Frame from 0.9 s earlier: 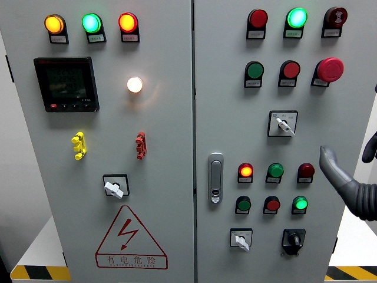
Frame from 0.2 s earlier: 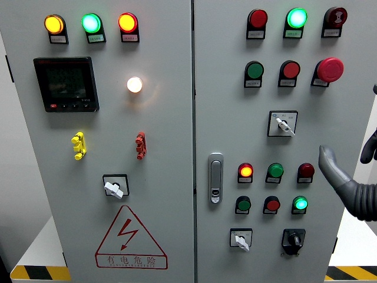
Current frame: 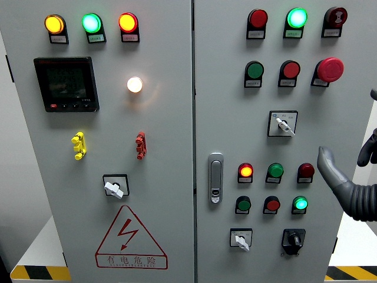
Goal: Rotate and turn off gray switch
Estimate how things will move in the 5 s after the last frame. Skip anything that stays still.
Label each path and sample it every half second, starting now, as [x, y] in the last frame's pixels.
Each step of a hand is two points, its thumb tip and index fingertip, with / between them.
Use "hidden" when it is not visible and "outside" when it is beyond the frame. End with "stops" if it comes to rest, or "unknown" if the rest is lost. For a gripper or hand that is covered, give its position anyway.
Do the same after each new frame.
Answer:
gray five-fingered robot hand: [320, 148]/[372, 93] [305, 140]/[333, 110] [283, 133]/[310, 116] [277, 136]/[304, 119] [277, 134]/[304, 124] [273, 133]/[300, 125] [270, 136]/[296, 129] [267, 134]/[294, 130] [269, 132]/[293, 130] [274, 127]/[292, 130] [276, 125]/[292, 130]

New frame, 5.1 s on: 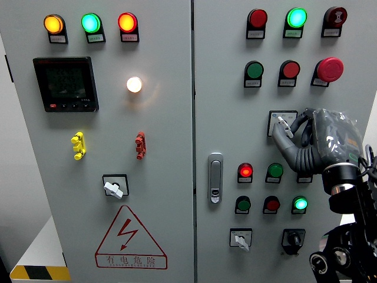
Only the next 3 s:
gray five-fingered robot hand: [276, 124]/[292, 130] [277, 123]/[292, 130] [282, 118]/[292, 131] [289, 116]/[296, 128] [309, 121]/[309, 118] [316, 136]/[322, 114] [318, 147]/[333, 108]

